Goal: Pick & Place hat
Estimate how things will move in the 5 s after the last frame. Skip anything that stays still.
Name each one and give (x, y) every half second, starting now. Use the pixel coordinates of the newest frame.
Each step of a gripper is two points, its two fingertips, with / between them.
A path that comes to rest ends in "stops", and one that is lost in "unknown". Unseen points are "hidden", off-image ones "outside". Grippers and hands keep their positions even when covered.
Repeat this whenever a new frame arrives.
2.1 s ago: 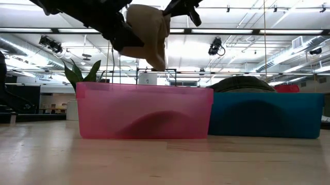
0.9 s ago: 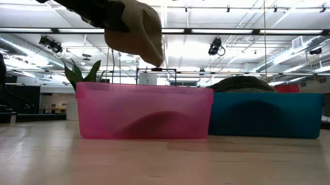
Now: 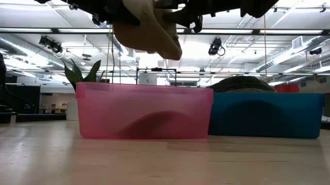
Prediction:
tan baseball cap: (146, 25) (150, 25) (155, 26) (156, 26) (155, 27) (165, 23) (173, 20) (170, 23) (153, 36) (151, 59) (155, 78)
robot's left gripper: (136, 22)/(136, 22) (138, 21)/(138, 21) (148, 24)/(148, 24) (148, 22)/(148, 22) (147, 24)/(150, 24) (142, 16)/(147, 13) outside (110, 2)/outside (104, 13)/(101, 3) stops
robot's right gripper: (154, 5)/(163, 16) (151, 6)/(158, 17) (149, 10)/(157, 21) (151, 16)/(154, 21) (152, 19)/(152, 19) (161, 10)/(161, 11) outside (169, 14)/(169, 14) (155, 14)/(155, 14) (155, 52)/(155, 52) (156, 40)/(156, 41)

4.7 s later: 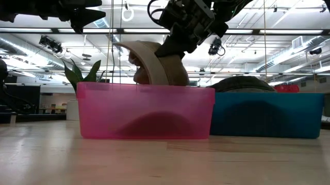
tan baseball cap: (156, 70) (155, 83) (154, 96) (153, 108) stops
robot's left gripper: (104, 13)/(101, 3) (104, 13)/(101, 3) (104, 13)/(101, 4) (104, 15)/(102, 6) (104, 15)/(102, 6) (104, 15)/(102, 6) (104, 15)/(102, 6) (104, 14)/(100, 6) (104, 16)/(101, 7) (99, 16)/(95, 7) (86, 9)/outside
robot's right gripper: (157, 55)/(157, 56) (158, 33)/(158, 33) (160, 76)/(160, 76) (154, 108)/(154, 109) (153, 99)/(152, 105) (158, 62)/(155, 78) (162, 24)/(161, 35) outside/(189, 11) outside outside outside

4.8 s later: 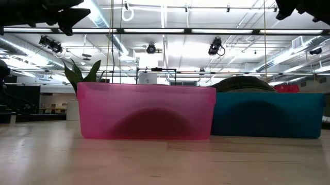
robot's left gripper: (89, 10)/(84, 1) (87, 16)/(81, 6) (89, 26)/(83, 18) (91, 36)/(85, 30) (92, 49)/(90, 45) (92, 48)/(90, 44) stops
robot's right gripper: outside outside outside/(263, 8) (259, 48)/(251, 52) (256, 63)/(251, 66) stops

